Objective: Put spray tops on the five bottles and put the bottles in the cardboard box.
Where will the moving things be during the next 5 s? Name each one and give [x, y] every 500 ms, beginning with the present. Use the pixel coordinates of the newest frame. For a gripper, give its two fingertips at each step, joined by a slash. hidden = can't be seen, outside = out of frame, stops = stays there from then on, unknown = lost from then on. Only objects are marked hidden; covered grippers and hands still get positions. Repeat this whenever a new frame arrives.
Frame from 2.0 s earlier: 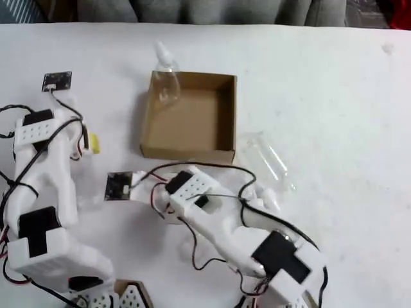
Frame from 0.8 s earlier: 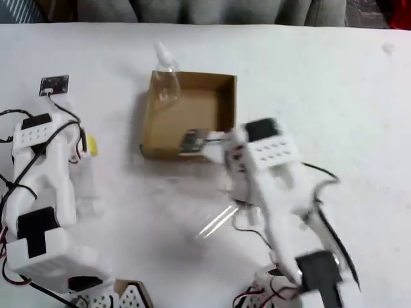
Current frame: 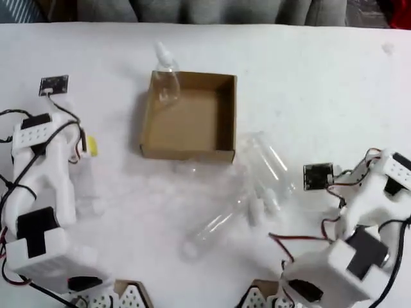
clear plastic bottle: [78, 157] [78, 157] [78, 157] [78, 157] [78, 157] [78, 157] [82, 154] [90, 152] [105, 154] [107, 153] [115, 153]
white spray top: [334, 210] [334, 208] [333, 205] [333, 205] [333, 205] [333, 204] hidden hidden hidden [279, 108] [246, 98]
left gripper: [66, 151]/[94, 146] [66, 151]/[95, 146] [66, 150]/[95, 146] [66, 150]/[95, 145] [66, 150]/[95, 145] [66, 150]/[95, 145] [69, 143]/[99, 140] [77, 135]/[110, 135] [94, 129]/[132, 133] [95, 129]/[134, 133] [105, 132]/[141, 139]
right gripper: [348, 217]/[348, 205] [353, 206]/[361, 204] [358, 194]/[374, 203] [353, 188]/[370, 200] [342, 190]/[359, 205] [335, 194]/[347, 208] [343, 176]/[353, 185] [358, 142]/[370, 149] [325, 130]/[339, 133] [283, 108]/[300, 107] [233, 87]/[251, 82]

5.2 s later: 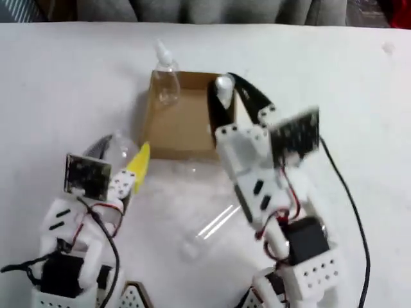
clear plastic bottle: [121, 154] [125, 149] [128, 146] stops
white spray top: [223, 92] [188, 85] [161, 78] [145, 71] [145, 79] [141, 89] [136, 98] [131, 107] [133, 110] [136, 114] [134, 115]
left gripper: [112, 134]/[148, 142] [117, 128]/[151, 136] [121, 123]/[153, 131] [122, 121]/[153, 129] stops
right gripper: [211, 80]/[229, 73] [174, 75]/[191, 63] [144, 69]/[162, 56] [127, 63]/[143, 51] [127, 71]/[143, 60] [125, 81]/[141, 71] [121, 91]/[137, 81] [117, 100]/[133, 92] [149, 82]/[162, 77] [182, 64]/[190, 63] [170, 87]/[178, 85]

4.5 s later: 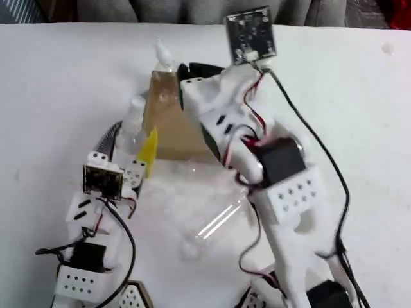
clear plastic bottle: [129, 145] [129, 145] [129, 145] [124, 145] [118, 144] [114, 146] [116, 151] [121, 153] [125, 146] [125, 124] [132, 101]
white spray top: [136, 114] [134, 115] [132, 117] [121, 115] [109, 113] [101, 114] [101, 118] [101, 125] [104, 123] [108, 100] [117, 78]
left gripper: [123, 121]/[156, 127] [122, 121]/[155, 127] [121, 121]/[154, 128] [113, 123]/[149, 124] [102, 124]/[142, 119] [96, 127]/[138, 119] [97, 133]/[138, 125] [98, 137]/[142, 127] [99, 131]/[145, 122] [101, 107]/[146, 102] [109, 86]/[153, 82]
right gripper: [182, 64]/[190, 63] [170, 87]/[178, 85] [158, 111]/[166, 108] [151, 143]/[158, 139] [145, 177]/[151, 172] [138, 196]/[143, 190] [127, 193]/[132, 185] [126, 189]/[131, 182] [166, 176]/[171, 170] [250, 164]/[256, 162] [292, 174]/[299, 175]

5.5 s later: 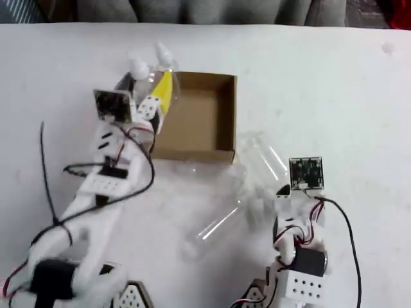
clear plastic bottle: [150, 90] [155, 92] [160, 94] [162, 94] [162, 94] [164, 97] stops
white spray top: [138, 67] [145, 67] [153, 67] [156, 67] [156, 67] [160, 69] [163, 71] stops
left gripper: [130, 72]/[170, 70] [137, 74]/[173, 73] [144, 77]/[176, 77] [147, 78]/[178, 78] [147, 78]/[179, 77] [148, 78]/[188, 81] [148, 83]/[193, 89] [146, 90]/[191, 96] [136, 116]/[184, 124] [129, 142]/[173, 149] [122, 167]/[162, 174]

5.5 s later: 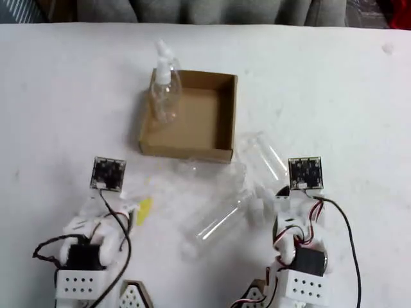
left gripper: [114, 193]/[151, 198] [110, 196]/[133, 200] [105, 200]/[115, 201] [104, 200]/[112, 201] [104, 200]/[111, 201] [96, 191]/[103, 192] [94, 185]/[100, 187] [99, 185]/[105, 189] stops
right gripper: [288, 185]/[295, 186] [290, 188]/[297, 189] [292, 191]/[298, 192] [292, 192]/[299, 193] [292, 192]/[299, 193] [292, 192]/[299, 193] [308, 192]/[314, 193] [340, 193]/[347, 193] [357, 193]/[364, 193] [356, 196]/[363, 198] [355, 200]/[361, 204]

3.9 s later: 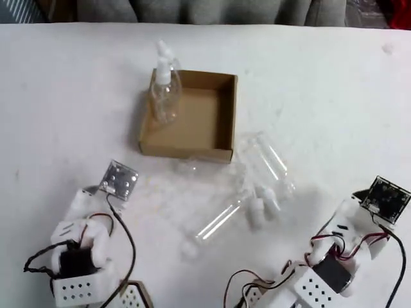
left gripper: [99, 185]/[105, 189] [100, 186]/[105, 189] [100, 186]/[106, 190] [105, 185]/[111, 189] [111, 183]/[118, 188] [118, 181]/[126, 188] [159, 185]/[171, 200] [199, 187]/[222, 215] [208, 191]/[233, 226] [206, 196]/[229, 229] [197, 205]/[218, 236]
right gripper: [358, 192]/[365, 192] [356, 195]/[363, 197] [355, 199]/[362, 203] [349, 199]/[356, 203] [341, 198]/[348, 201] [332, 196]/[339, 199] stops

